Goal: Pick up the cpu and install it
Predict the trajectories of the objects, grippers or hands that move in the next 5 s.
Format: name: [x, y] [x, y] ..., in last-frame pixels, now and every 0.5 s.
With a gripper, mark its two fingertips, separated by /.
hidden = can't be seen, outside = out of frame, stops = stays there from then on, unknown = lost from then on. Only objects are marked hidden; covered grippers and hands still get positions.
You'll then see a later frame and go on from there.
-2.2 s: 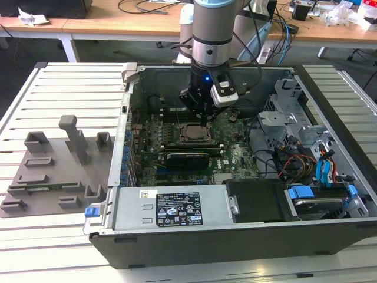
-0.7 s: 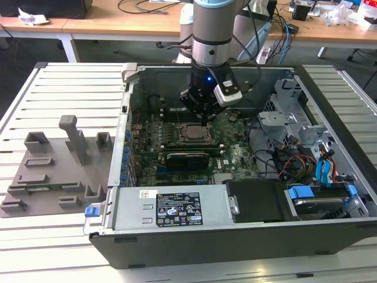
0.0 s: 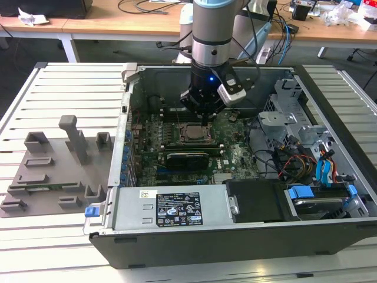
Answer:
gripper: [204, 129]/[204, 129] [204, 128]/[204, 128] [204, 127]/[204, 127] [204, 126]/[204, 126] [203, 126]/[202, 126] [201, 126]/[201, 126] [199, 127]/[199, 127] [199, 127]/[198, 127] [196, 127]/[196, 127] [192, 127]/[191, 127] [187, 127]/[187, 127]

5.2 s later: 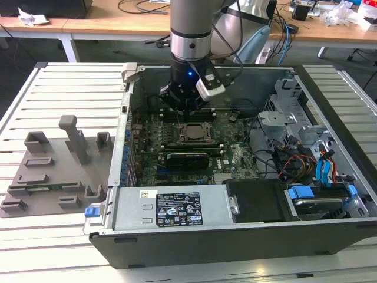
gripper: [186, 127]/[186, 127] [182, 127]/[182, 127] [179, 127]/[178, 127] [176, 127]/[176, 127] [173, 127]/[173, 127] [171, 128]/[171, 128] [169, 126]/[169, 126] [169, 122]/[168, 122] [169, 117]/[168, 117] [168, 114]/[168, 114] [168, 114]/[168, 114]

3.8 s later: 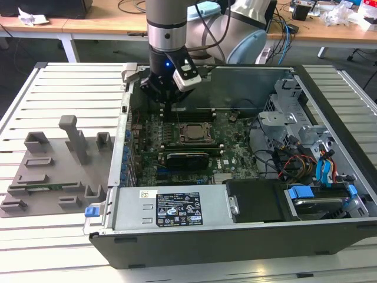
metal CPU socket lever: [178, 117] [178, 117] [178, 117] [178, 117] [178, 117] [184, 117] [191, 118] stops
gripper: [169, 119]/[168, 119] [168, 115]/[168, 115] [168, 114]/[168, 114] [169, 113]/[169, 113] [172, 113]/[172, 113] [176, 113]/[176, 113] [182, 113]/[182, 113] [185, 113]/[185, 113] [188, 113]/[187, 113] stops

